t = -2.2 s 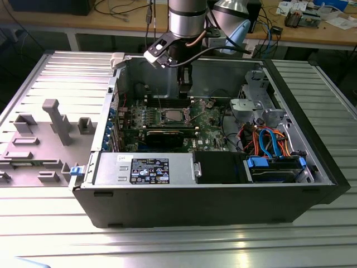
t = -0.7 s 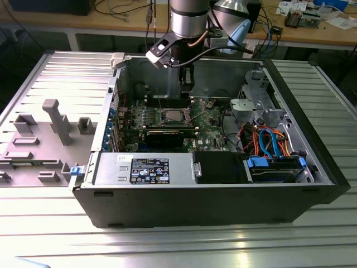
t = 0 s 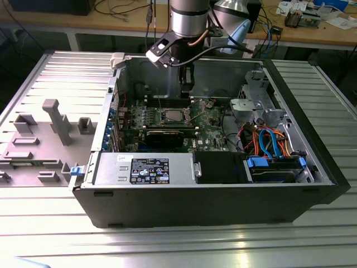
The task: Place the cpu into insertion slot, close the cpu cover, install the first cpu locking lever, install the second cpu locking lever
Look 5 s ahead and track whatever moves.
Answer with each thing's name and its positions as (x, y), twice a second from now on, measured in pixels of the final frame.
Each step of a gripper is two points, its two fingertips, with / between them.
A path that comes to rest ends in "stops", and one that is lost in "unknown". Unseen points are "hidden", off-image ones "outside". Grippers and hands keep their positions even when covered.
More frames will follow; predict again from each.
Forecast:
gripper: (184, 97)/(184, 97) (184, 97)/(184, 97) (184, 97)/(184, 97) (186, 97)/(186, 97) (190, 97)/(190, 97) (191, 97)/(191, 97) (192, 97)/(192, 97) (192, 97)/(192, 97) stops

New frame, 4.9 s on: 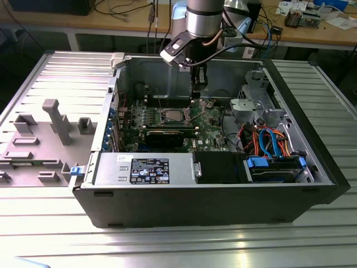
gripper: (194, 97)/(194, 97) (196, 97)/(196, 97) (197, 97)/(197, 97) (199, 97)/(199, 97) (199, 97)/(199, 97) (199, 97)/(199, 97) (199, 97)/(199, 97) (199, 97)/(199, 97) (203, 97)/(203, 97) stops

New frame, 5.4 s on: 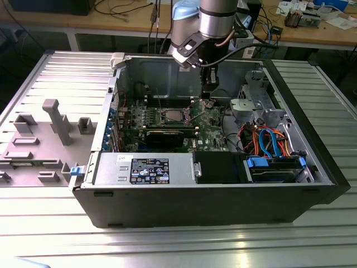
gripper: (204, 98)/(204, 97) (206, 99)/(206, 99) (210, 102)/(210, 101) (210, 105)/(210, 104) (209, 105)/(208, 105) (208, 105)/(208, 105) (208, 105)/(208, 105) (207, 105)/(207, 105) stops

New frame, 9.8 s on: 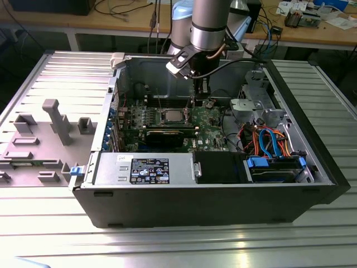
metal CPU cover: (186, 111) (186, 111) (186, 111) (186, 111) (186, 111) (186, 111) (186, 111) (186, 111) (183, 112) (180, 113) (177, 114)
metal CPU locking lever: (190, 106) (190, 106) (190, 106) (190, 106) (189, 106) (189, 106) (189, 106) (189, 106) (185, 110) (182, 114) (179, 117)

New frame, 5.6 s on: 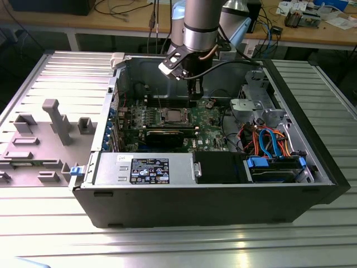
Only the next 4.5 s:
gripper: (191, 106)/(191, 105) (190, 106)/(190, 106) (179, 108)/(179, 108) (170, 112)/(170, 111) (168, 113)/(168, 113) (168, 115)/(168, 115) (169, 115)/(169, 115) (175, 115)/(175, 115) stops

